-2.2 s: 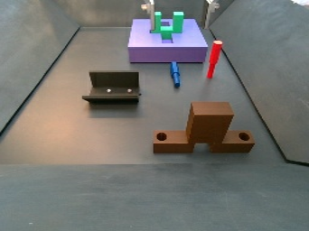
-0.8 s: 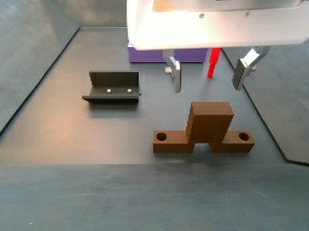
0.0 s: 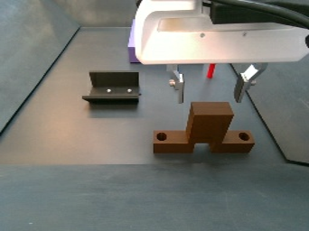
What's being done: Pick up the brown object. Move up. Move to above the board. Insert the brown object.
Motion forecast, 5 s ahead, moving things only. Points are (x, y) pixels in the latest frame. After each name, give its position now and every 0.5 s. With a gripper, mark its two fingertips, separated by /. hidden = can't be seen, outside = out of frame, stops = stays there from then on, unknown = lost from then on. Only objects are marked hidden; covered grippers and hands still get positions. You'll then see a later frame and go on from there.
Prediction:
brown T-shaped block with two holes: (206, 130) (206, 130) (206, 130) (206, 130) (206, 130) (206, 129) (209, 128) (207, 126) (218, 93) (233, 52) (247, 11)
gripper: (180, 98)/(233, 98) (181, 107)/(233, 107) (183, 116)/(234, 117) (183, 122)/(232, 122) (183, 123)/(232, 122) (196, 121)/(218, 121) (199, 120)/(221, 120) (196, 118)/(218, 118) (196, 115)/(218, 115) (209, 68)/(237, 67) outside

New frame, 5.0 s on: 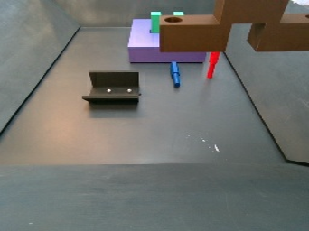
brown T-shaped block with two holes: (247, 11) hidden hidden hidden hidden hidden hidden (176, 0) (174, 4) (171, 9) (168, 14)

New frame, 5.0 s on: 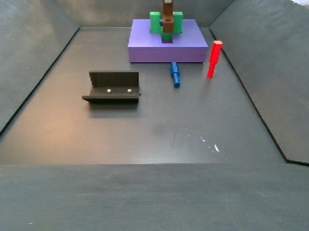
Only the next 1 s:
brown T-shaped block with two holes: (168, 14) (165, 23) (168, 25)
gripper: outside (163, 5)/(163, 9) (165, 7)/(166, 11)

